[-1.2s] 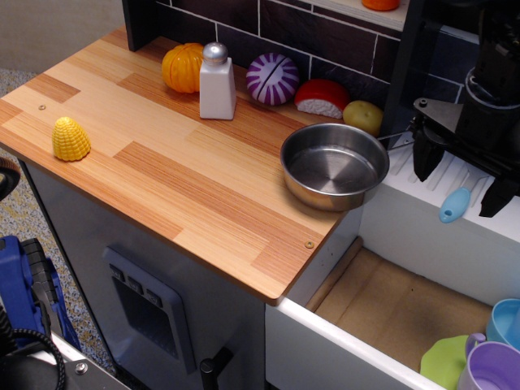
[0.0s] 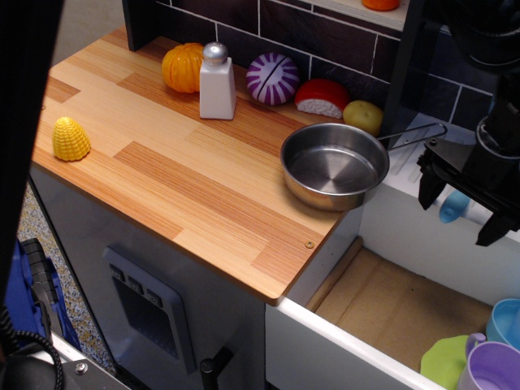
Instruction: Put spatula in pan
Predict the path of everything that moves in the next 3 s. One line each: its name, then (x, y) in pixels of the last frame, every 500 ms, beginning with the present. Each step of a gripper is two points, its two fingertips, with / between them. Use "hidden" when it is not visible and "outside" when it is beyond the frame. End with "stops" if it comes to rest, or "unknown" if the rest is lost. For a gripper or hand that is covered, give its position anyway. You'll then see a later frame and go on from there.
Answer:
spatula with blue handle: (468, 186) (473, 190) (467, 188) (446, 179) (411, 157) (363, 143) (339, 131)
black robot gripper: (425, 209)/(481, 245) (439, 217)/(476, 238) (438, 220)/(465, 231) (415, 212)/(445, 225) (383, 191)/(414, 203) (339, 178)/(371, 186) (318, 165)/(349, 171)

